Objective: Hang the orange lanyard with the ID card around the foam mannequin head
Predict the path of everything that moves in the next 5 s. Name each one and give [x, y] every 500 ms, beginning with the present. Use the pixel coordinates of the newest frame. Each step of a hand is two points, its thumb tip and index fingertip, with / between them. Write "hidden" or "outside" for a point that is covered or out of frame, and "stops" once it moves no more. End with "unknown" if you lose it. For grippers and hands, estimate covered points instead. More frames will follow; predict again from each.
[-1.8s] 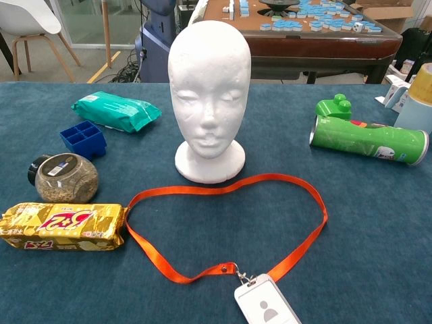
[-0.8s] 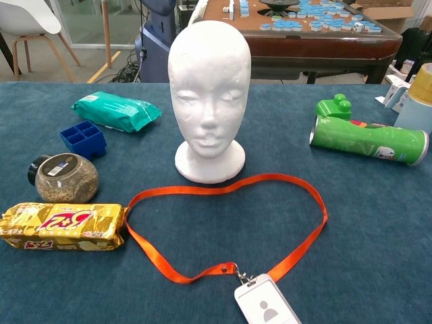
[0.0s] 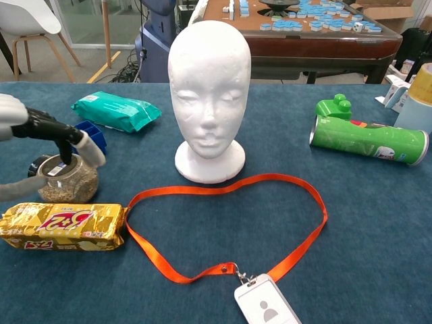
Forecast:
gold biscuit packet: [63, 227] [63, 227] [63, 227] [52, 227] [31, 228] [20, 229] stops
round spice jar with black lid: [64, 179] [64, 179] [64, 179] [64, 179] [64, 179] [64, 179] [64, 179] [64, 179] [38, 176] [10, 174] [11, 175]
left robot hand: [45, 180]/[101, 163] [104, 201]/[157, 186] [112, 220]/[157, 212] [98, 231]/[130, 231] [50, 232]/[73, 235] [45, 217]/[70, 219] [91, 192]/[124, 186] [90, 190]/[117, 186] [53, 189]/[76, 189] [12, 187]/[36, 185] [57, 184]/[87, 167]

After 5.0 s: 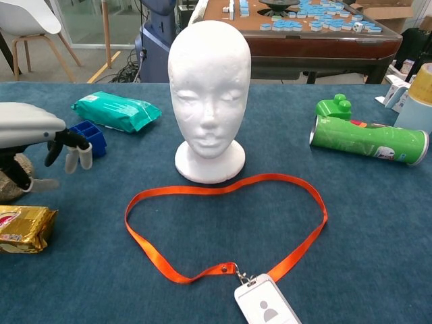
left robot hand: [57, 184]/[87, 167] [103, 184]/[107, 175] [143, 186]/[124, 182] [150, 194]/[131, 190] [142, 204]/[130, 195] [129, 210]/[128, 197] [129, 210]/[127, 201] [128, 209]/[126, 205] [123, 210]/[120, 206] [126, 208]/[124, 205] [126, 208]/[124, 204]
right robot hand: outside outside outside outside outside outside outside outside outside [397, 162]/[390, 139] [331, 171]/[332, 156]

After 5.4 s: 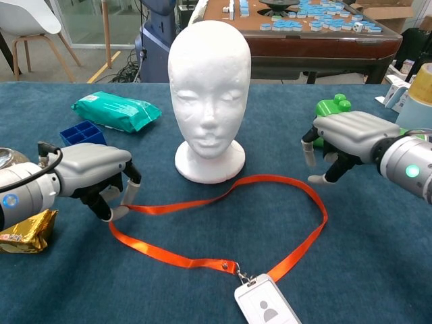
orange lanyard with ID card: [230, 246] [230, 246] [230, 246] [230, 246] [231, 246] [233, 218] [224, 154] [214, 119] [209, 111] [207, 106] [207, 107]
left robot hand: [128, 209]/[125, 205] [127, 210]/[124, 206] [127, 211]/[125, 208] [127, 212]/[124, 209] [128, 203]/[125, 200] [124, 135]/[121, 129] [126, 48]/[122, 42] [127, 13]/[122, 8] [121, 3]/[119, 0] [125, 7]/[121, 1] [133, 15]/[127, 9]
right robot hand: [310, 179]/[312, 165] [291, 178]/[294, 168] [281, 179]/[285, 172] [277, 181]/[281, 176] [275, 180]/[279, 174] [308, 133]/[312, 127] [331, 65]/[337, 58] [329, 30]/[336, 22] [326, 11]/[333, 5] [317, 13]/[323, 8] [313, 19]/[320, 16]

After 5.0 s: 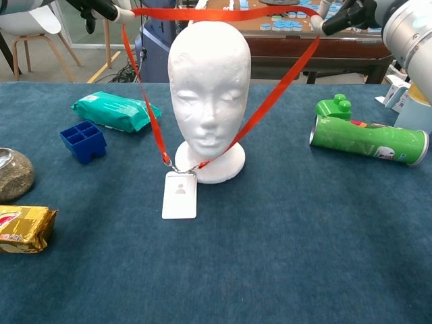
orange lanyard with ID card: [207, 107] [204, 104] [202, 105] [193, 139] [180, 166] [175, 170] stops
left robot hand: [133, 15]/[127, 9] [138, 21]/[131, 14] [136, 22]/[130, 16] [142, 20]/[136, 7] [125, 7]/[121, 0] [82, 13]/[84, 0] [28, 68]/[48, 33] [23, 130]/[56, 98] [66, 164]/[105, 139] [112, 181]/[153, 157] [129, 188]/[166, 165]
right robot hand: [313, 19]/[320, 16] [294, 19]/[302, 15] [285, 19]/[293, 14] [275, 35]/[288, 6] [276, 37]/[293, 0] [326, 48]/[342, 0] outside outside outside outside outside

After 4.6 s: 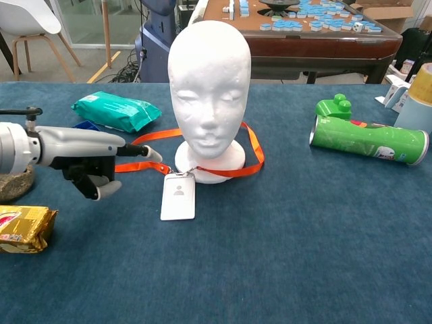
orange lanyard with ID card: [175, 170] [175, 170] [175, 172] [175, 174] [175, 174] [178, 180] [180, 196] [180, 201] stops
left robot hand: [120, 184]/[161, 160] [132, 189]/[167, 167] [139, 202]/[174, 181] [137, 208]/[176, 185] [138, 187]/[168, 165] [145, 202]/[179, 178] [142, 226]/[182, 198] [129, 235]/[172, 206] [74, 203]/[122, 169] outside outside

